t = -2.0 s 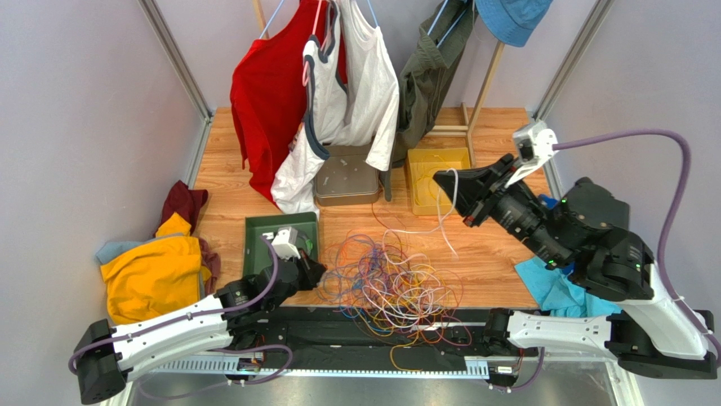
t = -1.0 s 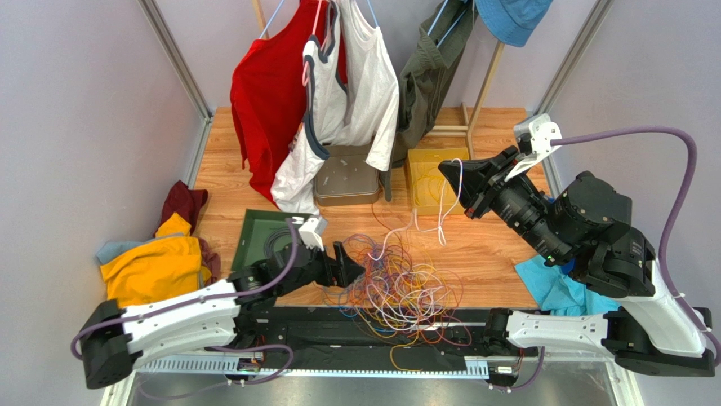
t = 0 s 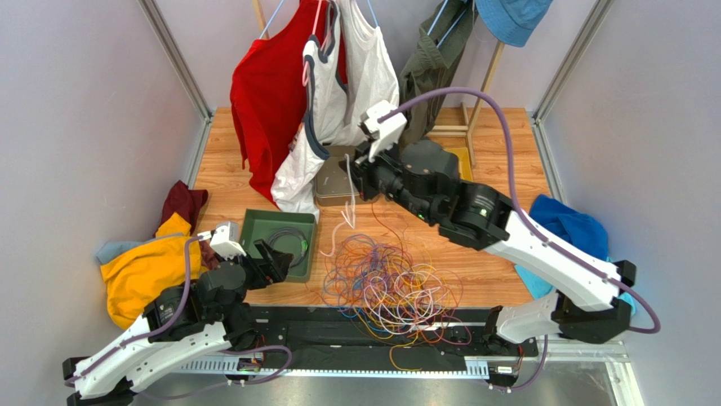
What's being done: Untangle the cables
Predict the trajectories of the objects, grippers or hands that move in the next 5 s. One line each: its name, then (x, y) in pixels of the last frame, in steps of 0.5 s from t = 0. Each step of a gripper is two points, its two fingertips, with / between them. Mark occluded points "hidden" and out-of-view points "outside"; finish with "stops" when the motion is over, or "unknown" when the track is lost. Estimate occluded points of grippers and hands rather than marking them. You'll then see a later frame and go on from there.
white cable: (342, 210) (333, 199) (334, 171) (341, 172) (342, 179) (348, 180) stops
orange cable: (363, 271) (363, 271) (363, 271) (363, 271) (363, 271) (363, 271) (363, 271) (350, 231) (344, 203) (344, 203) (281, 222)
robot's left gripper: (265, 259)/(291, 254) (265, 258)/(291, 253) (269, 262)/(295, 257) (283, 264)/(309, 260) (288, 262)/(314, 259) (312, 259)/(339, 258) (347, 256)/(347, 256) (343, 185)/(343, 185) (349, 150)/(349, 150) (315, 165)/(315, 165) (311, 177)/(311, 177)
robot's right gripper: (343, 160)/(343, 160) (309, 132)/(309, 132) (332, 86)/(332, 86) (338, 141)/(338, 141) (344, 145)/(365, 140) (373, 201)/(392, 195) (385, 244)/(402, 237) (407, 243)/(423, 237) (402, 252)/(418, 243) (411, 252)/(426, 244) (391, 257)/(405, 245)

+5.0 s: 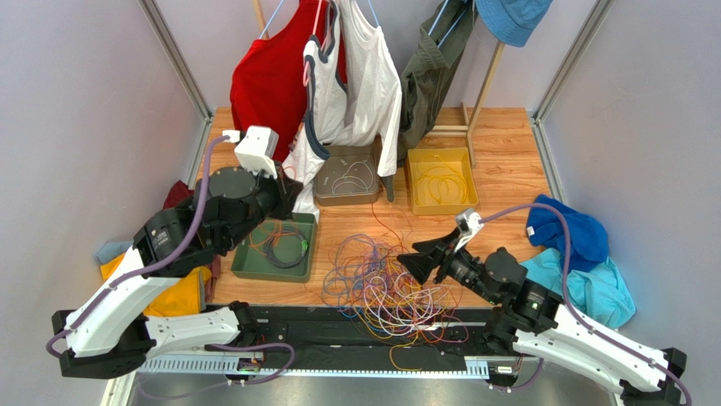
orange cable: (276, 223) (376, 196) (358, 219) (369, 209) (371, 214) (390, 219) (461, 177) (435, 214) (419, 218) (432, 214) (420, 215)
robot's left gripper: (302, 184)/(302, 184) (360, 173)/(360, 173) (372, 185)/(372, 185) (372, 184)/(372, 184) (375, 187)/(375, 187) (332, 185)/(359, 196) (346, 213)/(369, 230) (398, 225)/(414, 252) (416, 226)/(428, 254) (420, 240)/(420, 240) (387, 241)/(387, 241)
robot's right gripper: (398, 257)/(412, 246) (367, 239)/(380, 224) (375, 220)/(391, 209) (376, 237)/(387, 220) (356, 250)/(365, 235) (400, 219)/(400, 219) (430, 192)/(430, 192) (413, 200)/(413, 200) (407, 206)/(407, 206) (409, 206)/(409, 206) (434, 194)/(434, 194)

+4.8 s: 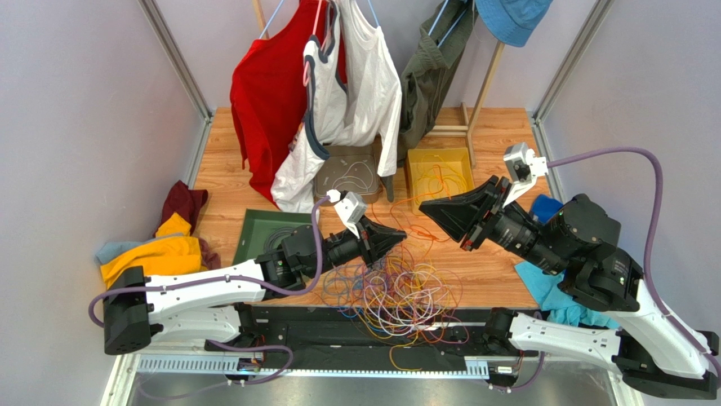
orange cable: (420, 212) (420, 221) (427, 215) (439, 209) (448, 203) (445, 205) (439, 205) (440, 207) (442, 208) (436, 209) (430, 215)
robot's left gripper: (406, 234)/(406, 234) (393, 265)/(393, 265) (405, 276)/(406, 276) (378, 268)/(395, 276) (367, 247)/(384, 252) (387, 237)/(402, 252) (414, 237)/(427, 257) (415, 237)/(428, 257) (434, 245)/(439, 254) (411, 245)/(411, 245) (345, 263)/(345, 263)
robot's right gripper: (419, 203)/(419, 203) (433, 197)/(433, 197) (440, 195)/(440, 195) (476, 160)/(476, 160) (458, 165)/(458, 165) (443, 170)/(443, 170) (438, 172)/(438, 172) (439, 172)/(439, 172) (438, 174)/(438, 174) (445, 176)/(445, 176) (468, 168)/(468, 168)

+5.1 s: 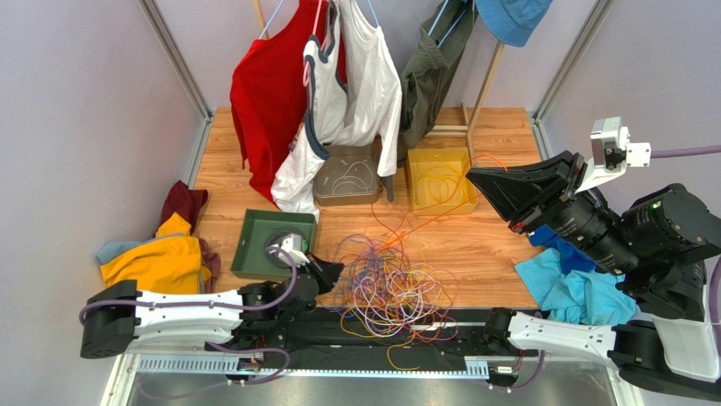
orange cable: (430, 215) (447, 219) (446, 218) (359, 215) (296, 228) (282, 238) (283, 247) (282, 254) (280, 257) (279, 259) (279, 264)
robot's left gripper: (341, 263)/(341, 263) (322, 276)/(322, 276) (322, 270)/(322, 270) (323, 225)/(323, 225) (271, 226)/(271, 226) (242, 228)/(242, 228) (250, 240)/(250, 240) (254, 247)/(255, 247) (252, 249)/(265, 245) (266, 248)/(284, 242) (277, 258)/(296, 250)
robot's right gripper: (469, 168)/(469, 168) (506, 154)/(506, 154) (515, 155)/(515, 155) (425, 179)/(425, 179) (315, 193)/(315, 193) (263, 200)/(263, 200) (254, 208)/(254, 208) (264, 226)/(264, 226) (273, 236)/(286, 224) (299, 215)/(318, 201) (343, 242)/(360, 230)

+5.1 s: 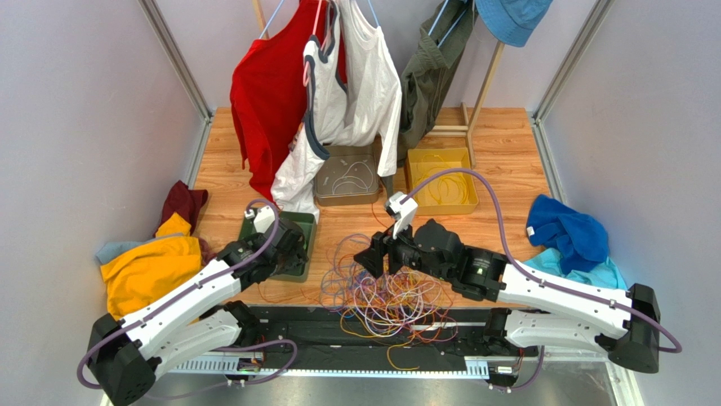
robot's left gripper: (284, 262)/(303, 254) (292, 262)/(304, 257) (284, 263)/(298, 255) (291, 257)/(291, 257) (283, 218)/(284, 218) (276, 269)/(293, 251) (281, 265)/(286, 260) (281, 242)/(281, 242) (280, 236)/(280, 236) (265, 252)/(287, 235) (316, 252)/(316, 252)
robot's right gripper: (355, 256)/(371, 243) (366, 258)/(382, 246) (369, 259)/(383, 247) (376, 259)/(391, 247) (377, 262)/(391, 251) stops

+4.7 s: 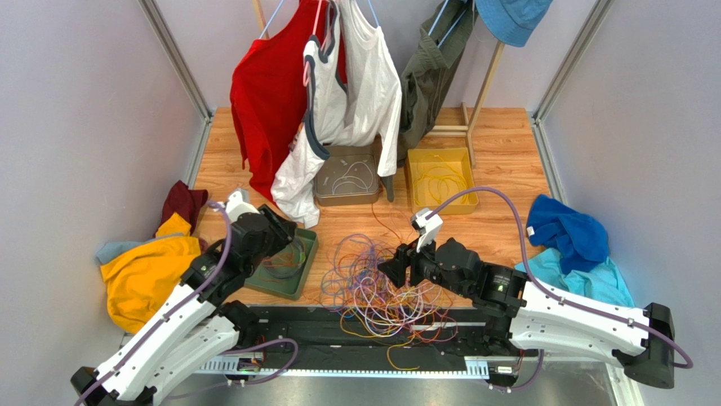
orange cable: (282, 254) (282, 254) (269, 251) (259, 248) stops
tangle of multicoloured cables: (388, 291) (388, 291) (388, 291) (388, 291) (388, 291) (388, 291) (388, 291) (384, 274) stops
robot's left gripper: (285, 231)/(295, 224) (321, 258)/(321, 258) (315, 258)/(315, 258) (318, 229)/(331, 224) (332, 242)/(352, 243) (326, 257)/(342, 258) (325, 263)/(340, 262) (326, 241)/(341, 242) (340, 223)/(355, 229) (381, 246)/(390, 266) (395, 257)/(399, 265)
robot's right gripper: (379, 266)/(394, 256) (381, 269)/(395, 260) (385, 269)/(399, 260) (392, 265)/(411, 256) (392, 255)/(420, 244) (383, 277)/(405, 267) (394, 282)/(394, 282) (409, 219)/(409, 219) (412, 227)/(412, 227) stops

